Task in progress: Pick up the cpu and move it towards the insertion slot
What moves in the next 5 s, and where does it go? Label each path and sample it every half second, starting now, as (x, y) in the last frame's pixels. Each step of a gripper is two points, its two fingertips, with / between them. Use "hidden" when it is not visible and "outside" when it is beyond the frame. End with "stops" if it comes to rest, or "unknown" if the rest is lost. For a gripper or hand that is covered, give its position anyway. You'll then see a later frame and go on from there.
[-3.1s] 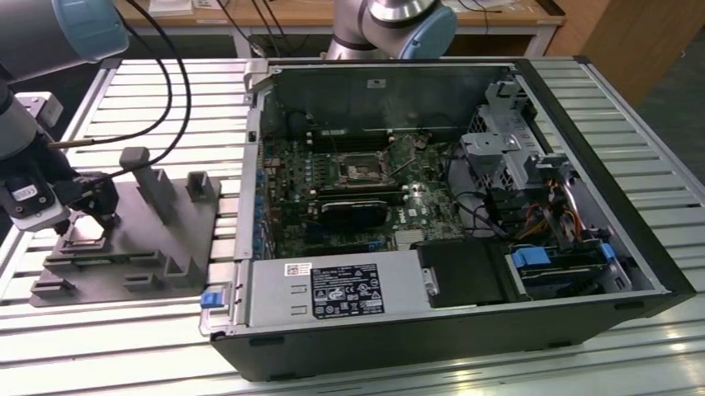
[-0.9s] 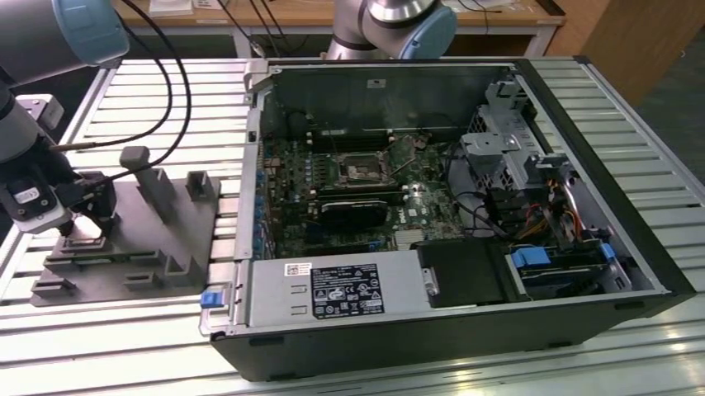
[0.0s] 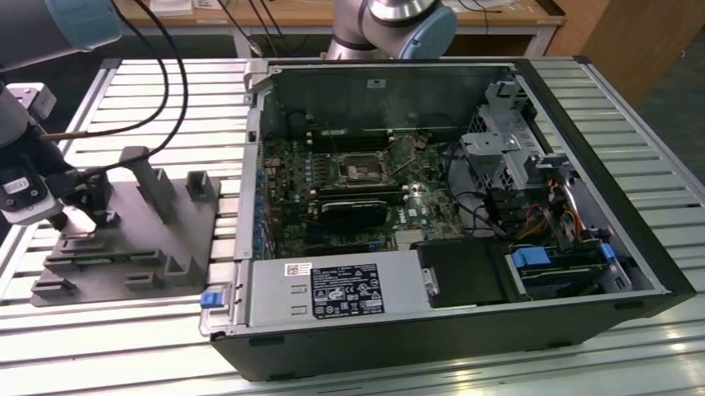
silver square CPU: (80, 225) (78, 223) (76, 221) (75, 219) (73, 217) (71, 215) (70, 214) (69, 213) (67, 211) stops
gripper: (102, 221)/(68, 224) (100, 219)/(66, 222) (100, 219)/(65, 221) (97, 216)/(63, 218) (96, 214)/(61, 216) (94, 213)/(59, 215) (93, 211)/(57, 213) (92, 209)/(56, 212) stops

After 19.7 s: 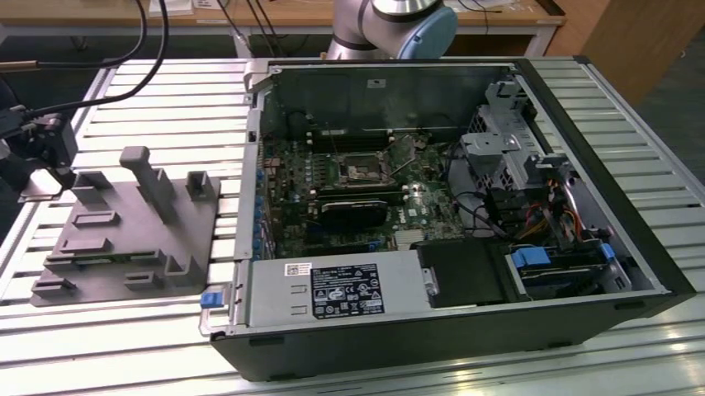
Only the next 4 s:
silver square CPU: (43, 187) (42, 186) (42, 186) (41, 185) (40, 184) (38, 182) (36, 180) (33, 177) (31, 175)
gripper: (69, 184)/(30, 186) (68, 183)/(29, 185) (68, 182)/(28, 184) (67, 182)/(27, 184) (66, 181)/(27, 183) (66, 180)/(26, 182) (65, 179)/(25, 181) (63, 177)/(23, 179) (59, 173)/(19, 175)

